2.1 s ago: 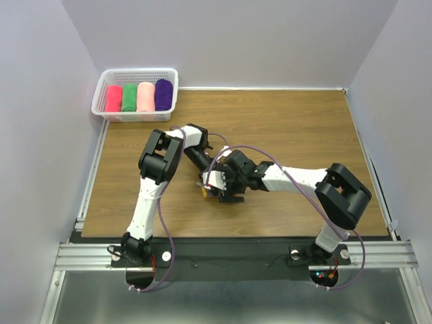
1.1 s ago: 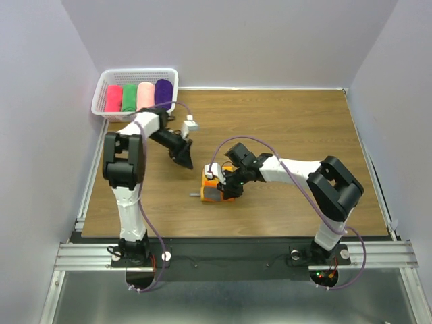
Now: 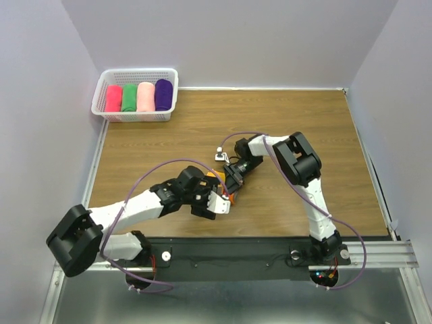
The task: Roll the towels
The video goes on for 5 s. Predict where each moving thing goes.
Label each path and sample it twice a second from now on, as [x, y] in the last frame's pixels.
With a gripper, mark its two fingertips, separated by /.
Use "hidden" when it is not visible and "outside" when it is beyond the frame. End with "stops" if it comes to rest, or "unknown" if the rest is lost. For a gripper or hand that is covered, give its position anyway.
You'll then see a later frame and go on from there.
robot's left gripper: [214, 184]/[211, 206] [222, 188]/[219, 202] [223, 195]/[222, 203] [225, 191]/[225, 196] [224, 187]/[224, 189] [222, 187]/[223, 189] [221, 187]/[221, 188] [207, 176]/[209, 182] [156, 153]/[166, 165] [191, 175]/[191, 198] [211, 178]/[207, 199]
robot's right gripper: [225, 200]/[225, 200] [226, 200]/[226, 200] [228, 172]/[230, 169] [259, 148]/[265, 139] [247, 189]/[250, 169] [231, 199]/[231, 176] [226, 195]/[226, 179] [221, 191]/[221, 185] [221, 190]/[221, 186] [222, 187]/[222, 186] [221, 193]/[222, 193]

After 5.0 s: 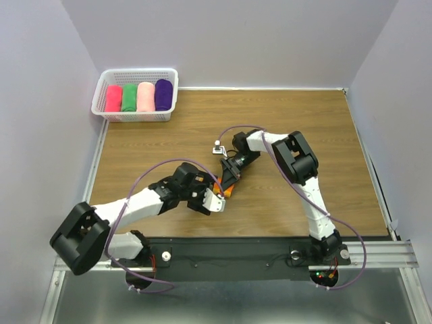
orange and grey towel: [217, 185] [218, 184] [219, 184] [212, 193] [199, 174] [173, 106] [160, 95] [156, 94] [164, 93] stops
robot's left gripper: [211, 178]/[207, 199] [219, 176]/[213, 195] [220, 181]/[216, 192] [214, 188]/[212, 197] [212, 189]/[212, 197] [179, 108]/[185, 112] [142, 79]/[150, 80] [151, 88]/[159, 89] [159, 93]/[166, 93] [158, 93]/[169, 93] [154, 89]/[172, 90]
robot's right gripper: [221, 193]/[222, 193] [221, 192]/[221, 192] [220, 191]/[220, 192] [221, 182]/[221, 185] [246, 135]/[251, 137] [256, 136]/[261, 137] [257, 137]/[263, 139] [258, 142]/[264, 143] stops

